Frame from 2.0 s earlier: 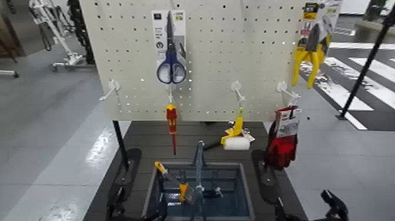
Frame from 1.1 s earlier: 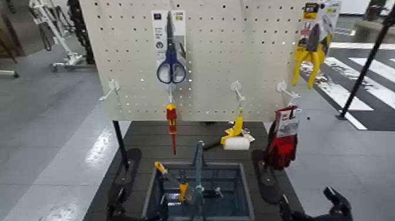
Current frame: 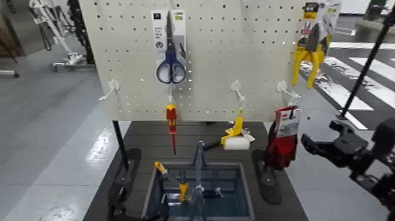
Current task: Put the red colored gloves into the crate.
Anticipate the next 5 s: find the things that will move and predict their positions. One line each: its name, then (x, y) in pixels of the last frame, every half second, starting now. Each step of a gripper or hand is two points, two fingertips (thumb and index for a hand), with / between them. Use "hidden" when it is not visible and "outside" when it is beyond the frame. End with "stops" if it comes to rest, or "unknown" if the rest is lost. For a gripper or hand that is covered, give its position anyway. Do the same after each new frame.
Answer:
red gloves with tag: (283, 138) (283, 138) (283, 138) (283, 138) (283, 138) (278, 137) (277, 136) (278, 134) (278, 132) (280, 130) (275, 134)
robot's right gripper: (303, 140)/(332, 125) (296, 134)/(319, 119) (290, 130)/(311, 114) (284, 129)/(303, 112) (274, 132)/(292, 114) (268, 132)/(284, 114) (268, 123)/(275, 116) (271, 119)/(272, 118) (272, 116)/(272, 115) stops

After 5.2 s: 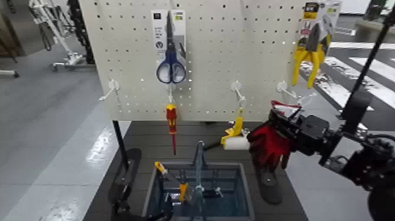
red gloves with tag: (273, 136) (252, 154) (237, 168) (228, 179) (224, 185) (223, 189) (221, 191) (214, 195) stops
human hand: outside outside outside outside outside outside outside outside outside (391, 136)/(386, 139) (372, 124)/(367, 126)
robot's right gripper: (268, 117)/(268, 116) (247, 132)/(248, 131) (230, 147)/(230, 146) (220, 159)/(221, 158) (218, 167)/(218, 167) (217, 171)/(218, 170) (215, 181)/(225, 168) (219, 189)/(235, 166) (221, 185)/(238, 162) (250, 171)/(281, 155) (273, 192)/(315, 179)

